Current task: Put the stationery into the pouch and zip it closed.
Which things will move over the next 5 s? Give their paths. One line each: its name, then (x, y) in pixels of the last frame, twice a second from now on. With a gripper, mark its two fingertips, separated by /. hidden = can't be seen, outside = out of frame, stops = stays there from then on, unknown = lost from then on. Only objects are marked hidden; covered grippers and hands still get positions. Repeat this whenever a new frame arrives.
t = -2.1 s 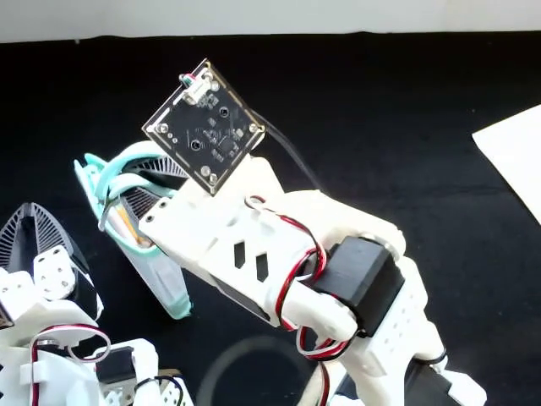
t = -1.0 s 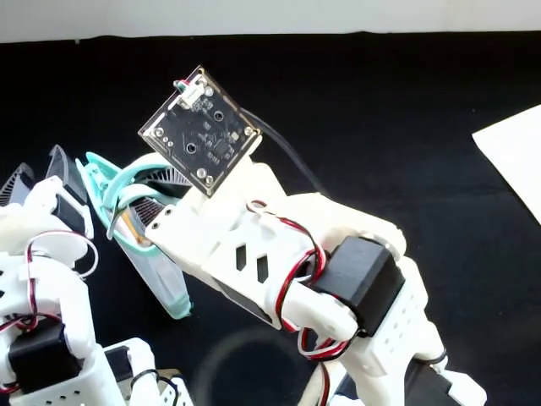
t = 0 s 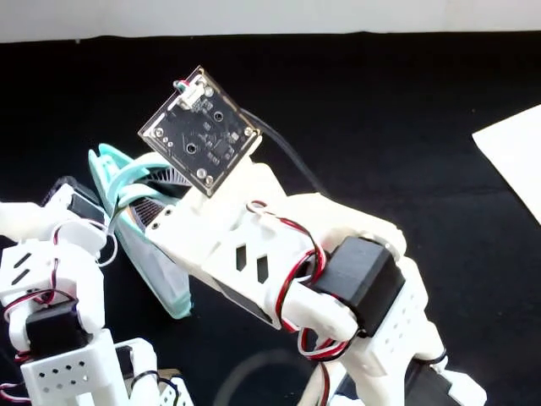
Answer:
clear pouch with mint trim: (150, 232) (151, 231) (152, 229) (152, 236) (152, 240) (150, 247) (152, 253) (160, 250) (165, 247) (161, 249) (160, 236)
left gripper: (61, 179)/(71, 177) (50, 211)/(74, 196) (35, 266)/(81, 230) (46, 262)/(88, 225) (70, 249)/(108, 214) (90, 241)/(119, 217) (106, 237)/(127, 226) (124, 231)/(152, 222) (122, 234)/(154, 226) (96, 247)/(109, 246) (123, 252)/(137, 252)
right gripper: (122, 187)/(128, 178) (125, 190)/(130, 182) (129, 195)/(135, 188) (133, 183)/(140, 174) (134, 178)/(141, 168) (131, 174)/(139, 163) (105, 149)/(112, 136) (76, 104)/(84, 91) (92, 79)/(100, 66) (102, 63)/(111, 48) (90, 65)/(98, 50)

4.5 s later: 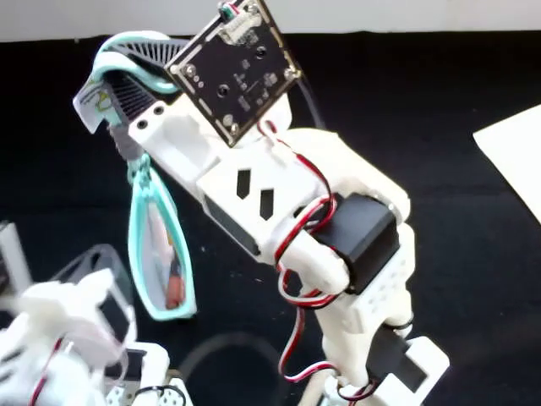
clear pouch with mint trim: (161, 249) (160, 236) (158, 223) (155, 210) (149, 200) (143, 190) (139, 186) (139, 189) (139, 193) (136, 201) (121, 209)
left gripper: (96, 247)/(109, 246) (123, 252)/(137, 252) (151, 257)/(164, 257) (174, 259)/(187, 260) (177, 251)/(190, 254) (179, 243)/(194, 249) (178, 239)/(193, 246) (171, 241)/(184, 248) (151, 237)/(163, 242) (114, 225)/(127, 225) (92, 216)/(102, 217)
right gripper: (102, 63)/(111, 48) (90, 65)/(98, 50) (77, 67)/(85, 52) (67, 72)/(75, 58) (69, 88)/(76, 75) (71, 104)/(77, 93) (65, 111)/(71, 100) (48, 106)/(53, 91) (36, 103)/(41, 87) (34, 100)/(39, 83) (35, 83)/(42, 70)

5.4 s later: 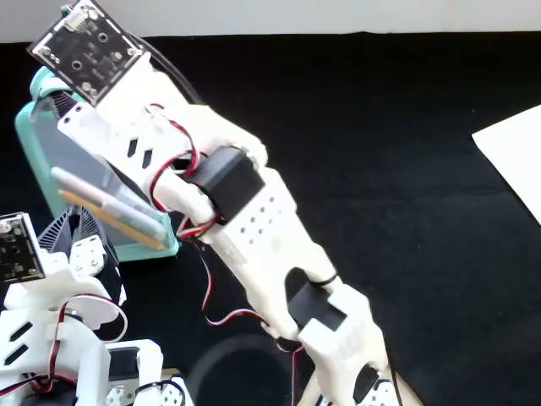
clear pouch with mint trim: (96, 184) (94, 187) (100, 213) (103, 218) (102, 220) (101, 223) (97, 239) (94, 250) (94, 241) (96, 227) (100, 218)
left gripper: (72, 207)/(83, 206) (21, 202)/(25, 203) (0, 189)/(6, 177) (0, 189)/(13, 177) (0, 198)/(10, 187) (0, 210)/(7, 200) (0, 250)/(14, 245) (0, 260)/(11, 262) (1, 245)/(12, 246) (3, 224)/(14, 222) (10, 212)/(20, 208)
right gripper: (44, 89)/(50, 81) (65, 105)/(71, 97) (88, 118)/(96, 108) (87, 120)/(95, 110) (87, 121)/(94, 111) (86, 122)/(94, 112) (85, 123)/(93, 113) (83, 123)/(90, 113) (81, 114)/(88, 104) (78, 104)/(85, 93) (79, 94)/(87, 83)

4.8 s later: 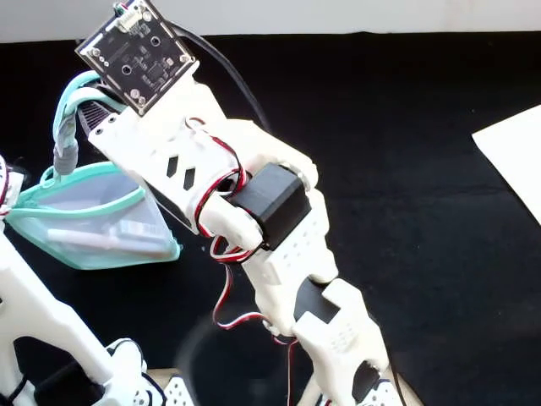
clear pouch with mint trim: (97, 218) (105, 218) (112, 218) (119, 217) (120, 230) (118, 229) (110, 216) (98, 210) (209, 173) (278, 144) (278, 147)
left gripper: (4, 211)/(14, 207) (18, 213)/(27, 210) (31, 215)/(40, 213) (45, 217)/(53, 216) (49, 217)/(57, 216) (40, 214)/(48, 213) (25, 208)/(34, 207) (9, 211)/(18, 210) (2, 219)/(5, 217) (6, 219)/(16, 217) (74, 228)/(89, 227)
right gripper: (76, 97)/(84, 86) (85, 90)/(92, 79) (93, 83)/(101, 72) (101, 76)/(110, 65) (109, 89)/(117, 78) (153, 90)/(161, 80) (216, 71)/(224, 61) (266, 55)/(275, 45) (347, 45)/(358, 38) (361, 43)/(373, 37) (283, 131)/(298, 122)

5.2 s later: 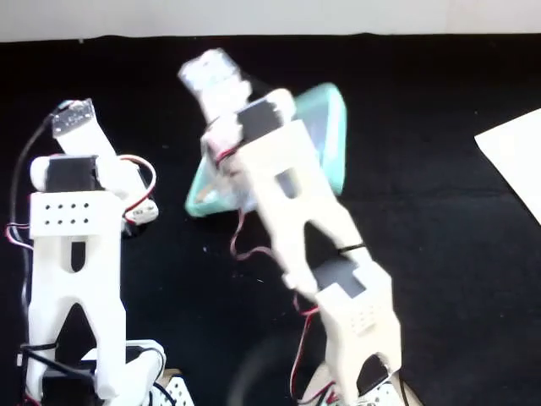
clear pouch with mint trim: (272, 154) (258, 222) stops
left gripper: (117, 236)/(130, 235) (121, 238)/(134, 237) (117, 230)/(128, 229) (64, 259)/(78, 260) (78, 210)/(89, 210) (101, 276)/(110, 274) (108, 293)/(116, 291) (115, 310)/(123, 307) (118, 316)/(125, 314) stops
right gripper: (239, 188)/(257, 179) (299, 243)/(319, 237) (302, 203)/(321, 199) (338, 227)/(351, 224) (330, 230)/(340, 228) (338, 256)/(347, 254) (340, 271)/(348, 269) (342, 286)/(350, 283) (343, 292)/(351, 289) stops

